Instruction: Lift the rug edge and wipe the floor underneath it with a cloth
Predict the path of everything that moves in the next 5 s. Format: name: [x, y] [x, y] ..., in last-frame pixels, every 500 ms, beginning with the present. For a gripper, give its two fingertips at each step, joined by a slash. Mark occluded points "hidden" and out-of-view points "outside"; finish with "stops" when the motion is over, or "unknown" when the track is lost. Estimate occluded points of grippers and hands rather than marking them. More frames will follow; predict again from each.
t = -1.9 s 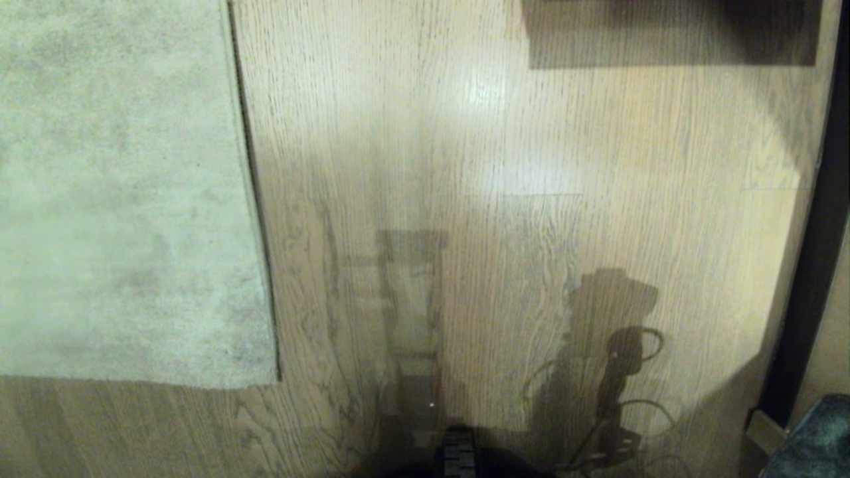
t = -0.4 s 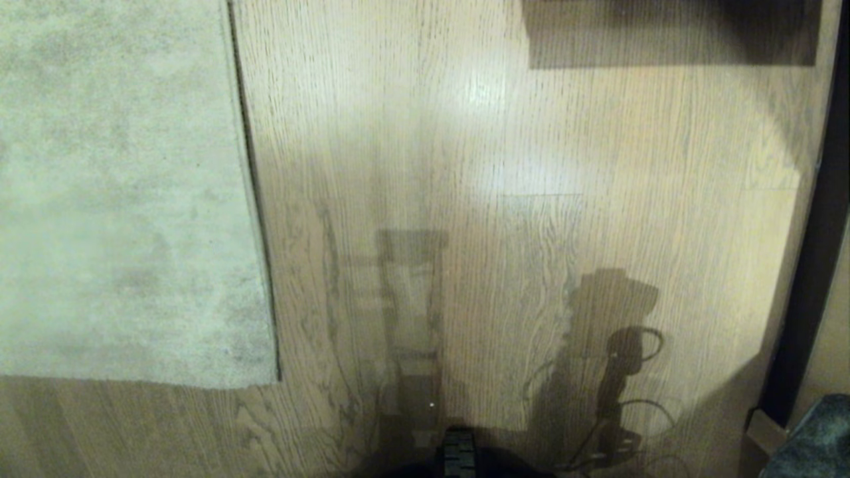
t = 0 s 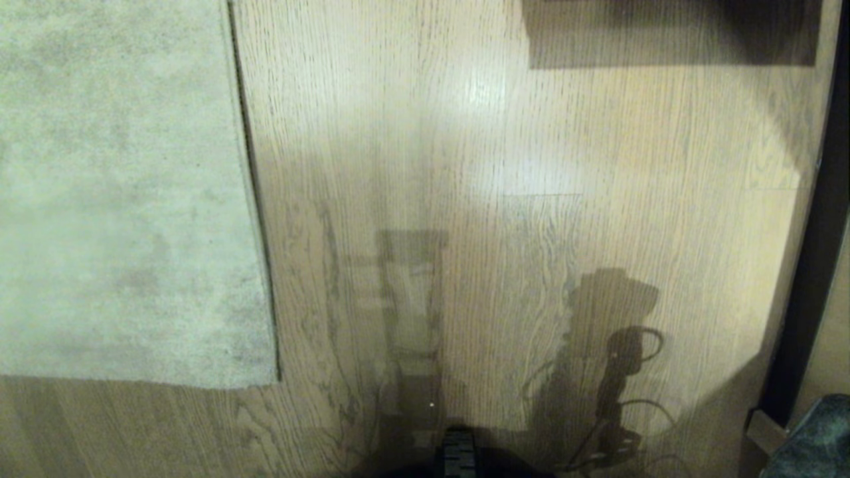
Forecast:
robot's left gripper: outside outside outside outside outside [180, 461]/[182, 461] [198, 439]/[200, 439] [198, 408]/[241, 413] [197, 363]/[254, 371] [203, 337]/[264, 343] [209, 327]/[271, 333]

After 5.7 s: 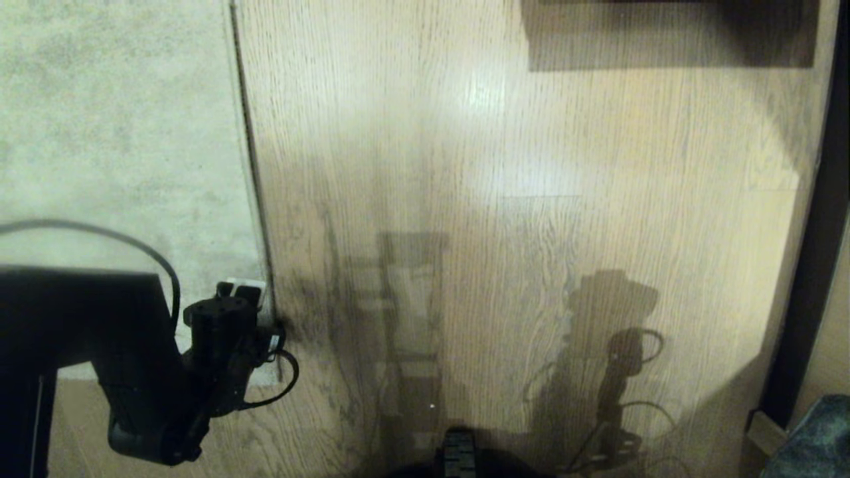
light gray rug: [129, 197] [128, 194] [126, 187] [124, 173] [121, 159] [117, 148] [114, 138] [110, 129] [108, 146] [105, 163] [103, 177]
robot's left gripper: [218, 318]/[279, 322] [218, 326]/[279, 332] [167, 330]/[233, 340] [129, 329]/[199, 341] [100, 270]/[178, 280] [84, 230]/[168, 243] [71, 192]/[163, 206] [66, 159]/[162, 172] [75, 186]/[168, 198] [30, 264]/[131, 286] [14, 333]/[118, 356]

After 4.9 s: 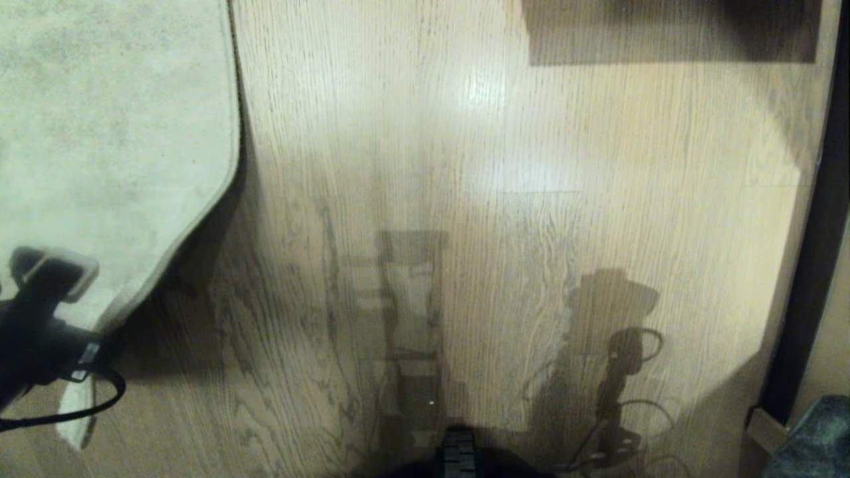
light gray rug: [104, 175] [103, 178] [106, 178] [110, 179] [114, 181] [117, 182] [118, 178] [118, 169] [115, 162] stops
robot's left gripper: [12, 310]/[117, 334] [19, 384]/[121, 405] [12, 397]/[112, 417] [31, 366]/[122, 386] [72, 372]/[124, 381] [128, 361]/[136, 362] [130, 341]/[138, 343] [111, 301]/[120, 303] [55, 302]/[67, 304] outside outside

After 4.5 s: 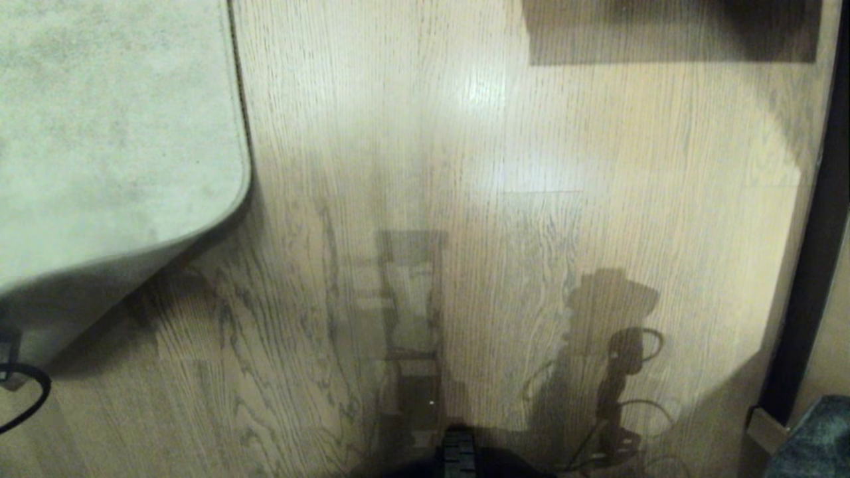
light gray rug: [109, 159] [111, 161] [113, 163] [115, 165] [123, 172] [131, 179] [129, 182] [111, 177] [94, 173] [89, 170] [88, 170]

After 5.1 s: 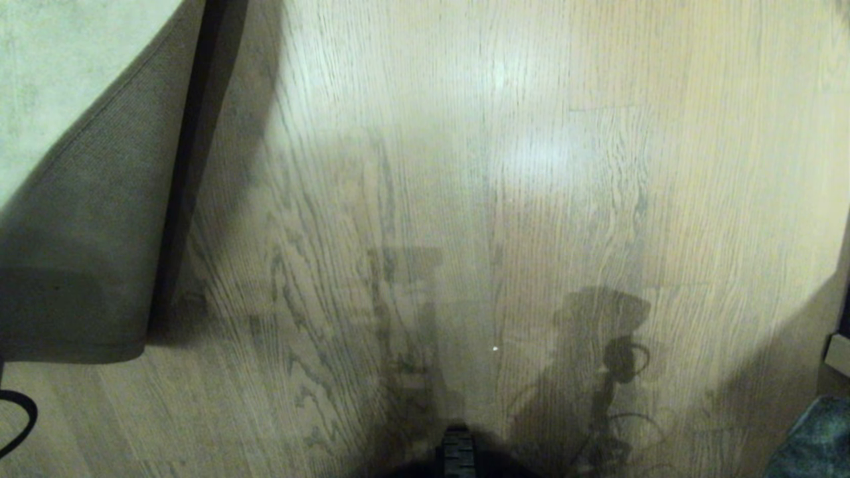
light gray rug: [88, 170] [87, 172] [94, 177] [101, 181] [100, 182] [99, 184] [98, 185] [109, 188] [122, 189] [127, 188] [130, 187]

